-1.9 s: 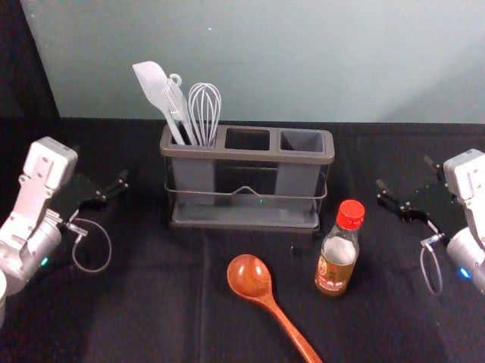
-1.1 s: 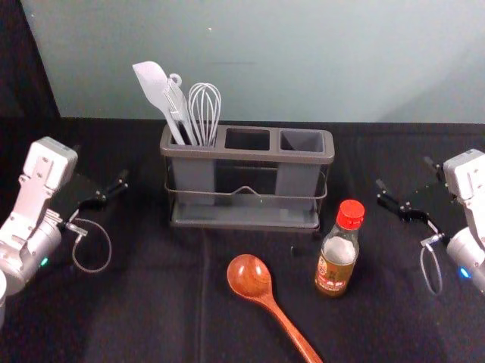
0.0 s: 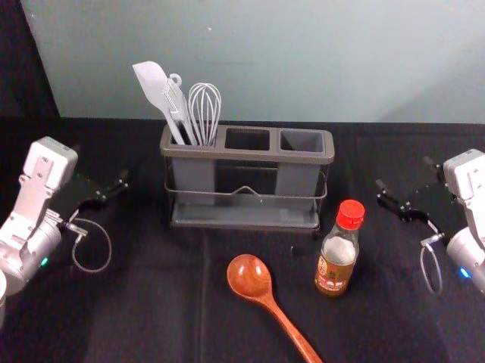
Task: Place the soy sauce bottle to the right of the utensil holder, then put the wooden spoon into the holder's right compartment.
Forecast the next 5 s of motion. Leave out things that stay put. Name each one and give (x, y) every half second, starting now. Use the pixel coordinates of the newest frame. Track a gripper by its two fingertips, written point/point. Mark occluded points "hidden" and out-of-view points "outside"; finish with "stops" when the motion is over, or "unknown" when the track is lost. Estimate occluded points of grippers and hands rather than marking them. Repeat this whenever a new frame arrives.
soy sauce bottle with red cap: (338, 251) (338, 251) (338, 251) (338, 251) (338, 251) (338, 251) (338, 251) (338, 251) (349, 240) (365, 224) (378, 200)
robot's right gripper: (379, 185)/(423, 163) (383, 199)/(429, 175) (398, 211)/(446, 186) (389, 197)/(437, 171) (340, 205)/(384, 175) (320, 221)/(362, 191) (318, 224)/(359, 194) (320, 221)/(357, 195) (332, 213)/(351, 200) (363, 185)/(380, 174) (376, 162)/(393, 153)

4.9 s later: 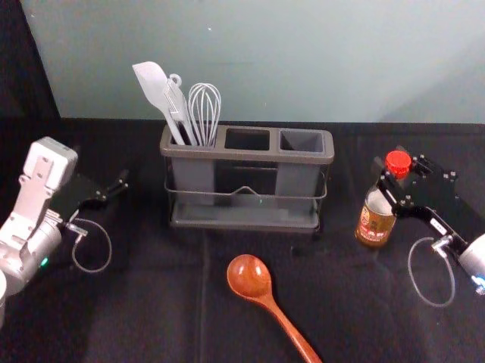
soy sauce bottle with red cap: (381, 202) (368, 190) (358, 183) (350, 179) (344, 180) stops
robot's right gripper: (376, 164)/(393, 155) (367, 151)/(383, 144) (356, 143)/(371, 137) (344, 140)/(360, 133) (340, 138)/(355, 132) (338, 131)/(373, 117) (334, 151)/(377, 128) (285, 228)/(323, 194) (249, 279)/(282, 242) (246, 285)/(279, 248) (247, 286)/(280, 250)

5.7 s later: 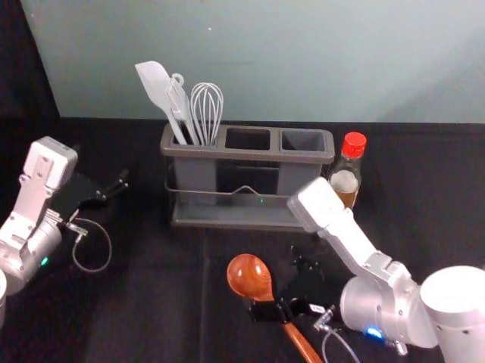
wooden spoon: (271, 306) (271, 306) (271, 306) (271, 306) (273, 301) (276, 293) (302, 253) (322, 201) (327, 147) (299, 99) (285, 65)
robot's right gripper: (247, 306)/(281, 269) (233, 298)/(269, 264) (228, 298)/(264, 265) (229, 300)/(264, 267) (230, 297)/(260, 269) (236, 283)/(266, 254) (258, 234)/(293, 202) (281, 180)/(322, 146) (288, 129)/(333, 93) (262, 80)/(302, 46) (247, 46)/(286, 12)

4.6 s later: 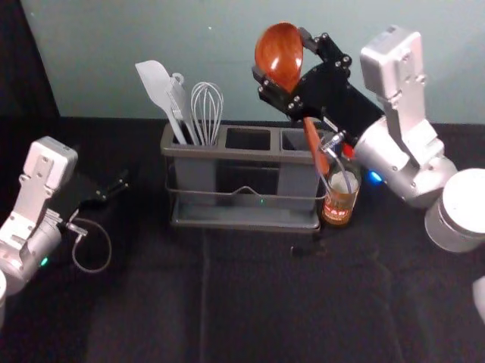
wooden spoon: (293, 89) (283, 59) (286, 70) (289, 100) (292, 122) (293, 131) (294, 137) (294, 144) stops
robot's right gripper: (256, 72)/(296, 38) (246, 42)/(286, 9) (248, 47)/(288, 19) (256, 78)/(294, 53) (261, 97)/(299, 74) (264, 103)/(302, 80) (268, 102)/(314, 75) (270, 129)/(317, 101) (286, 191)/(333, 162) (329, 218)/(378, 193) (383, 211)/(430, 198)

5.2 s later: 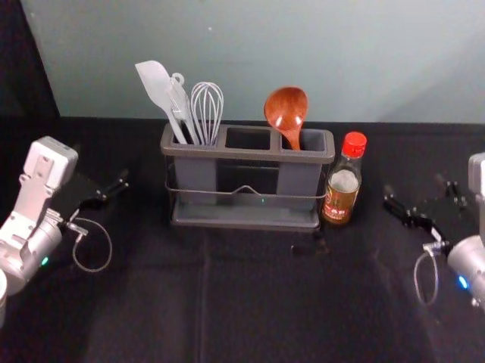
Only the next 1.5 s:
robot's right gripper: (386, 192)/(433, 181) (381, 180)/(428, 168) stops

